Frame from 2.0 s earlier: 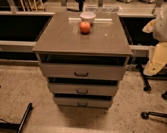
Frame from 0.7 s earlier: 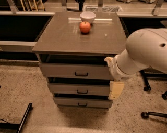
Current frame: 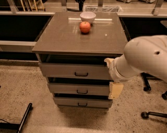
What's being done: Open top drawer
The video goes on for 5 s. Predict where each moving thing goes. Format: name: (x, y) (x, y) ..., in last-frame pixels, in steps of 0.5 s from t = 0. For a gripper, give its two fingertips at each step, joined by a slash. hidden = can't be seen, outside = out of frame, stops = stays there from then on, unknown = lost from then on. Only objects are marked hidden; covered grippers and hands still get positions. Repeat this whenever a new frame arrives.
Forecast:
grey drawer with black handle: (83, 55) (83, 55) (83, 55) (83, 55) (83, 55) (83, 55) (83, 55) (83, 55) (83, 56) (83, 60) (82, 61)
robot gripper with tan fingers: (105, 60)/(110, 98) (105, 62)/(110, 96) (108, 62)/(112, 94) (107, 61)/(111, 90) (108, 59)/(111, 87) (107, 61)/(109, 86) (106, 62)/(108, 85) (107, 63)/(109, 87) (107, 65)/(110, 89) (106, 70)/(110, 94) (105, 72)/(110, 96)

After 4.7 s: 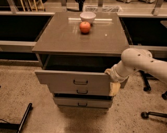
grey drawer with black handle: (82, 61) (82, 61) (82, 61) (82, 62) (82, 64) (82, 66) (82, 66) (82, 67) (82, 69) (81, 72) (81, 78)
robot gripper with tan fingers: (105, 72)/(110, 95) (105, 72)/(110, 96) (104, 72)/(109, 96) (104, 72)/(109, 96) (104, 76)/(110, 98) (105, 77)/(112, 101) (104, 74)/(113, 102) (104, 76)/(112, 101) (105, 81)/(111, 101) (105, 88)/(110, 101) (103, 88)/(111, 103)

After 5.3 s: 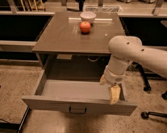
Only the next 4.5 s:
grey drawer with black handle: (81, 80) (81, 80) (81, 80) (81, 80) (81, 80) (81, 80) (81, 81) (80, 84) (80, 88) (80, 90)
robot gripper with tan fingers: (101, 84)/(112, 104) (103, 84)/(110, 98) (105, 84)/(109, 93) (106, 86)/(108, 91) (105, 90)/(107, 94) (104, 93)/(106, 97) (106, 98)/(108, 101) (106, 96)/(110, 105) (105, 84)/(112, 111) (105, 81)/(114, 111)

